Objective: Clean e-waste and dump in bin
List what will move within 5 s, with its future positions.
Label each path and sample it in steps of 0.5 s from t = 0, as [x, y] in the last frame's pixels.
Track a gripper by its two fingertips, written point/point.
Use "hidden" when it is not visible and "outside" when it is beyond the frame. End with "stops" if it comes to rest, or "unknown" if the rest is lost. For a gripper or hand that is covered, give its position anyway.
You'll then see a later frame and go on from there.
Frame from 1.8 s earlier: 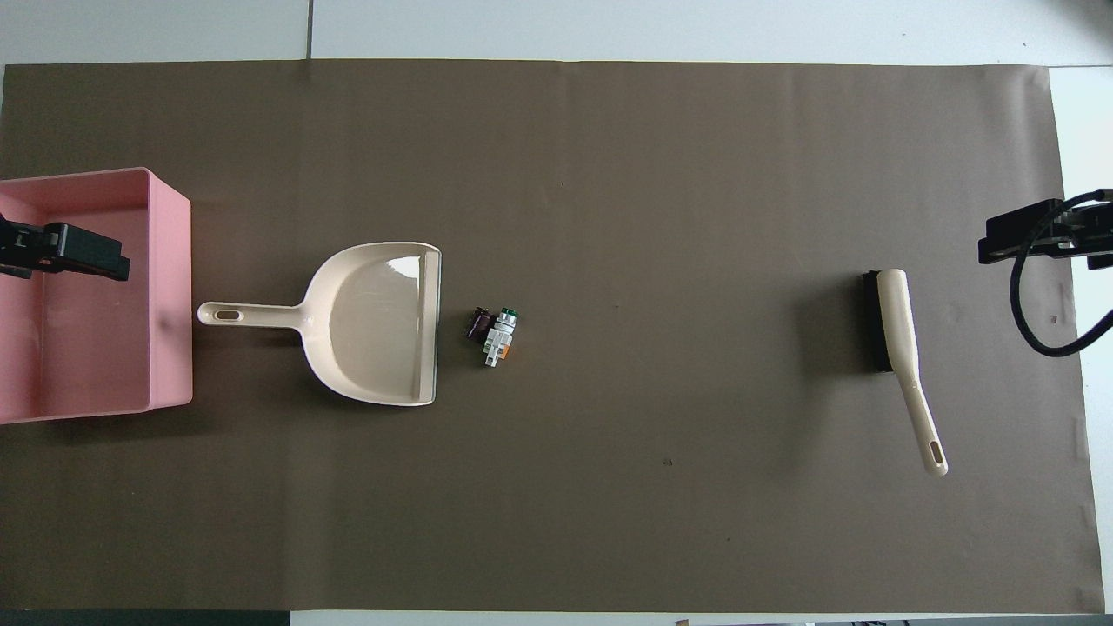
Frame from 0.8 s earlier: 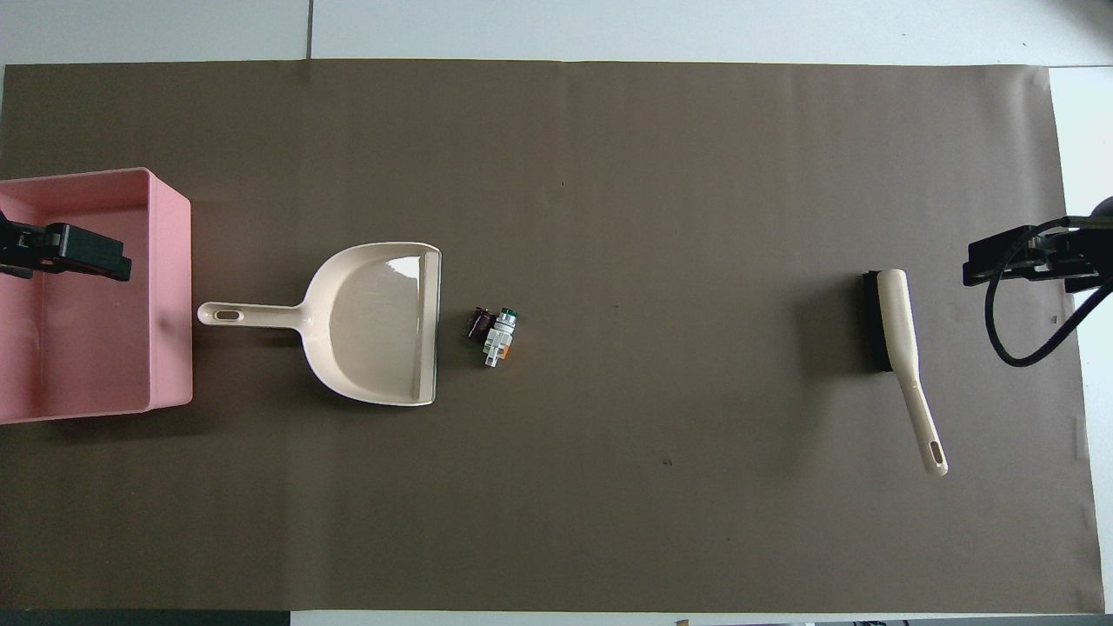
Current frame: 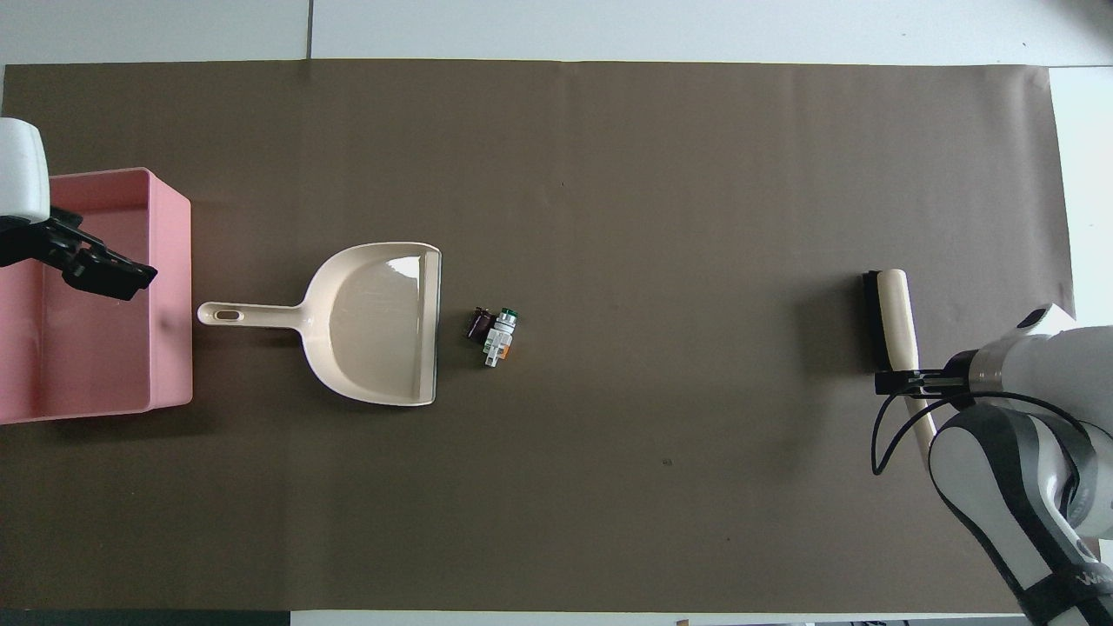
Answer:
beige dustpan: [351, 323] [351, 323] [351, 323] [351, 323] [351, 323] [350, 321] [328, 312] [351, 320] [358, 320] stops
beige brush with black bristles: [901, 355] [901, 355] [902, 354] [887, 323] [807, 301] [680, 318] [578, 339] [533, 357] [481, 369] [417, 384] [490, 377]
dark cylindrical capacitor: [478, 323] [478, 323] [478, 323] [478, 323] [478, 323] [478, 323] [478, 323] [478, 323] [443, 319] hidden hidden
white switch with green button: [499, 337] [499, 337] [499, 337] [499, 337] [499, 337] [499, 337] [499, 337] [498, 338] [457, 349] [372, 356] [376, 353]
robot's left gripper: [138, 273]/[67, 223] [185, 296]/[165, 224] [239, 320]/[237, 255] [248, 334]/[250, 273] [262, 344]/[265, 289] [265, 326]/[266, 305] [233, 320]/[234, 298] [260, 312]/[264, 291] [267, 311]/[271, 290] [270, 314]/[274, 293] [282, 318]/[284, 297]
robot's right gripper: [944, 384]/[880, 383] [938, 390]/[883, 390] [914, 394]/[897, 393] [915, 369]/[896, 369] [827, 328]/[808, 330] [689, 353]/[671, 352] [580, 370]/[563, 368] [539, 395]/[521, 394] [494, 410]/[478, 410] [418, 425]/[400, 424] [423, 427]/[405, 425]

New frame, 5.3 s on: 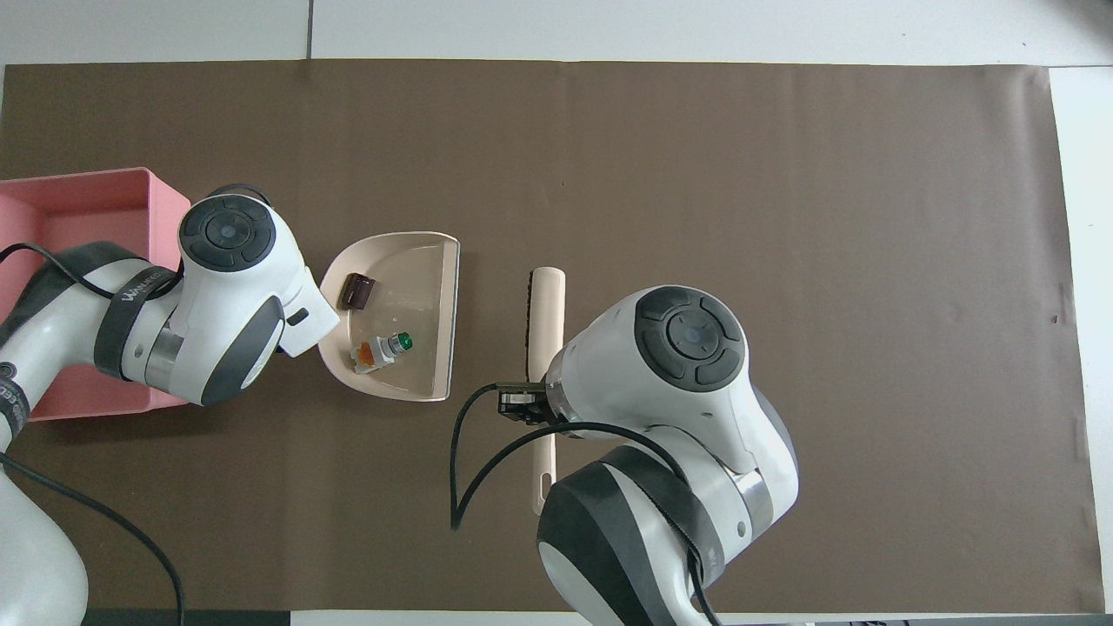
beige dustpan: [367, 313] [251, 282] [97, 255] [12, 255] [3, 264] [4, 276] [3, 278] [27, 269] [164, 280] [321, 310] [375, 324]
beige brush with black bristles: [544, 372] [781, 348] [902, 337] stops
dark cylindrical capacitor: [356, 292] [247, 262] [92, 239] hidden hidden [141, 299] hidden hidden hidden hidden hidden
white switch with green button: [381, 351] [274, 326] [122, 305] [24, 296] [5, 296] [67, 310] [124, 323] [122, 329] hidden hidden hidden
robot's left gripper: [282, 316]/[284, 296] [170, 293]/[173, 269] [2, 287]/[3, 262] outside outside outside outside outside [39, 266]/[47, 240] [247, 308]/[250, 286] [288, 323]/[290, 302]
robot's right gripper: [546, 416]/[527, 414] [814, 380]/[794, 379] [928, 375]/[910, 375] [918, 376]/[901, 376] [920, 377]/[903, 379] [921, 381]/[900, 383] [963, 364]/[898, 370] [1038, 295]/[953, 291] outside/[1057, 258] outside/[1028, 257] outside/[1041, 260]

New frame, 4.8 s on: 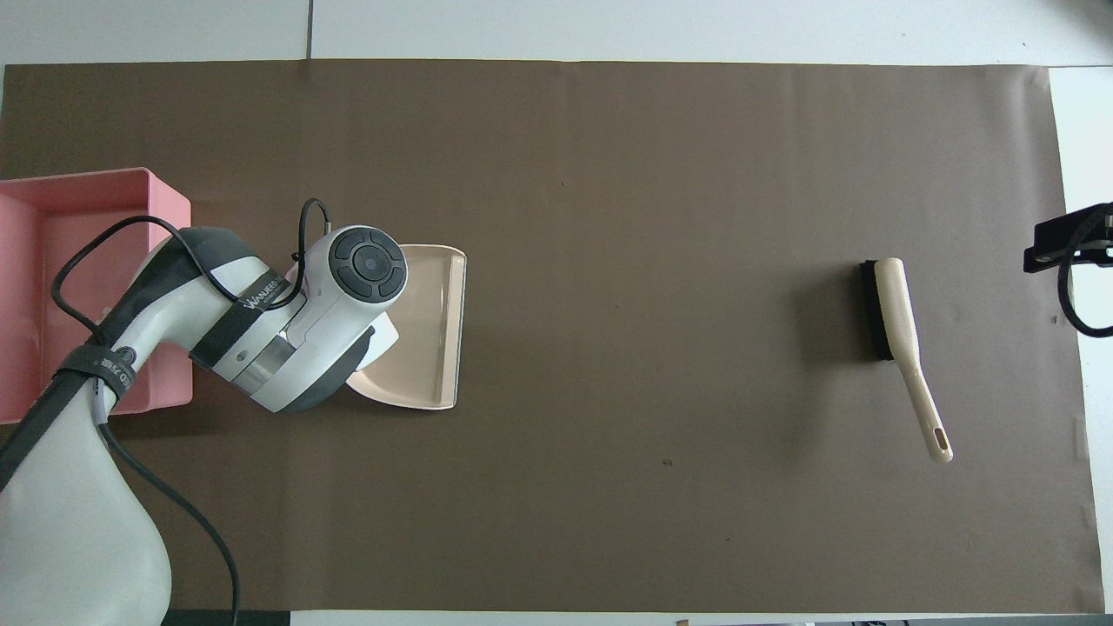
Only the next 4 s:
robot's left gripper: [287, 323]/[290, 302] [288, 326]/[291, 297] [243, 338]/[236, 279] [194, 340]/[134, 298] [144, 295]/[63, 286] [57, 263]/outside [70, 266]/outside [70, 273]/outside unknown
robot's right gripper: outside/[1036, 259] outside/[1046, 264] outside/[1043, 264] outside/[1030, 267] outside/[1015, 271] stops

